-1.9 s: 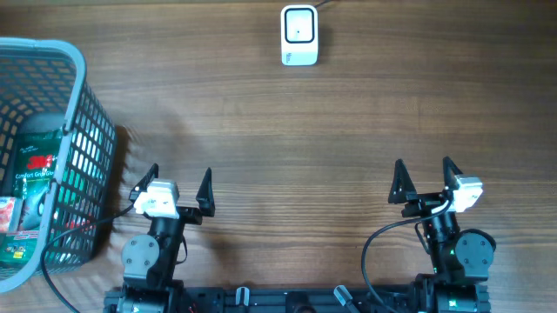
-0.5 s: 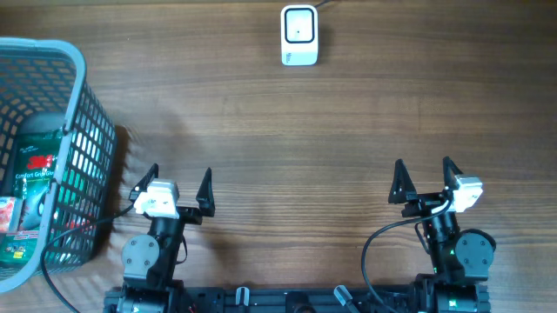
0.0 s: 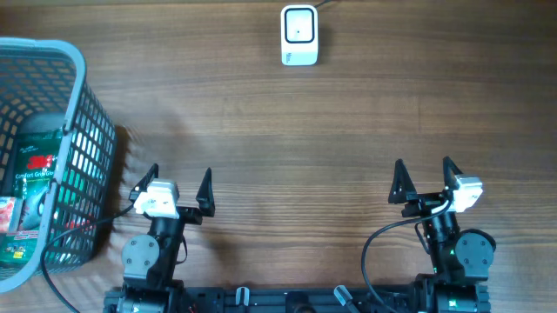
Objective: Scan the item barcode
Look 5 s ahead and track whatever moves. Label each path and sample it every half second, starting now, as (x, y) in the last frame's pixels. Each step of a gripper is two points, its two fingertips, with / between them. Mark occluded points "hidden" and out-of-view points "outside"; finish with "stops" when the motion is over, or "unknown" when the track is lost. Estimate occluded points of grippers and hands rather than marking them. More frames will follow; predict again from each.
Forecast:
left gripper: (156, 163)/(209, 168) (178, 154)/(231, 178) (109, 13)/(176, 39) (79, 67)/(130, 89) (50, 122)/(84, 138) (43, 153)/(67, 168) (128, 95)/(163, 116) (237, 64)/(276, 91) (251, 90)/(290, 124) (265, 115)/(304, 157) (149, 134)/(180, 166)

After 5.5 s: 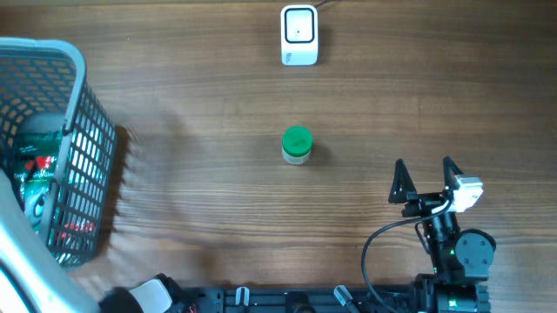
light teal wipes packet: hidden hidden hidden hidden hidden hidden hidden hidden (245, 103) (239, 145) (227, 179)
left gripper: (0, 152)/(22, 170) (28, 142)/(43, 168) (38, 139)/(53, 162) (39, 141)/(54, 163) (26, 129)/(42, 151) (5, 128)/(22, 153) (30, 135)/(48, 155) (67, 133)/(83, 152) (184, 100)/(191, 132) (233, 130)/(243, 159) (175, 81)/(211, 102)

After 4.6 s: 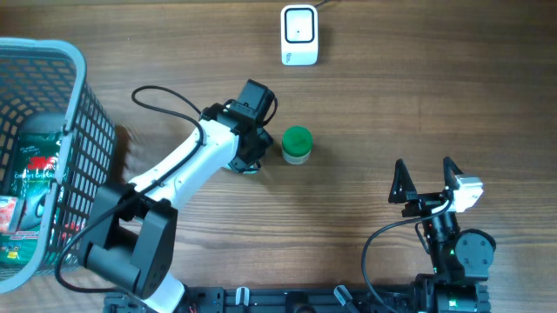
light teal wipes packet: (237, 158) (225, 184) (225, 184) (226, 184) (259, 159) (258, 163) (258, 167) (265, 173) stops
left gripper: (233, 144)/(245, 170) (161, 65)/(202, 85) (202, 161)/(190, 197) (222, 169)/(225, 198) (254, 144)/(256, 173) (232, 128)/(244, 155) (236, 125)/(251, 151) (237, 159)/(246, 182) (95, 170)/(103, 190) (0, 189)/(18, 209) (0, 178)/(15, 200)

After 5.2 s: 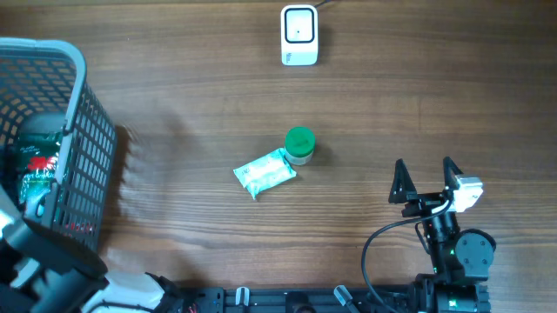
small red and white packet: hidden hidden hidden hidden (139, 70) (177, 114) (227, 172) stops
left gripper: (0, 170)/(10, 191) (0, 196)/(19, 204) (0, 200)/(19, 209) (0, 199)/(19, 208) (74, 124)/(101, 135) (159, 115)/(195, 117) (190, 172)/(229, 161) (106, 186)/(135, 186) (22, 201)/(41, 211) (0, 199)/(18, 210) (0, 195)/(24, 204)

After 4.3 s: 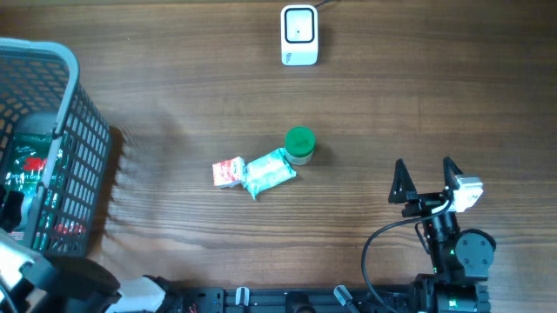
green 3M gloves package: (24, 197) (24, 197) (24, 197) (24, 196) (24, 194) (23, 193) (39, 54) (211, 122) (215, 157) stops
left gripper: (0, 200)/(16, 213) (0, 197)/(21, 206) (0, 193)/(27, 200) (3, 186)/(32, 191) (11, 175)/(36, 180) (13, 172)/(37, 178) (4, 74)/(24, 91) (222, 109)/(228, 135) (224, 148)/(226, 178) (9, 30)/(39, 30) (2, 179)/(17, 186)

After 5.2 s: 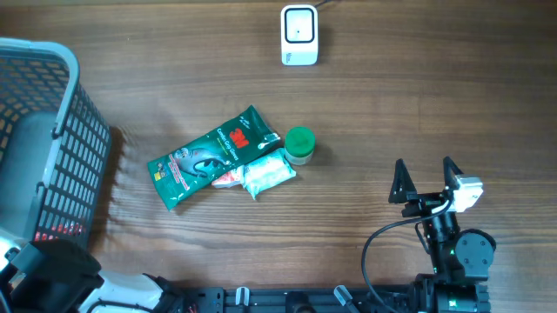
red stick sachet: (49, 237) (49, 237) (47, 214) (42, 157) (37, 100) (180, 115) (285, 162) (325, 148) (342, 174) stops
left gripper: (0, 239)/(9, 248) (11, 232)/(20, 245) (15, 205)/(24, 219) (8, 146)/(18, 159) (1, 88)/(12, 99) (165, 106)/(176, 114) (278, 156)/(290, 156) (318, 143)/(330, 143) (320, 146)/(342, 150) (209, 53)/(250, 60) (0, 91)/(13, 91)

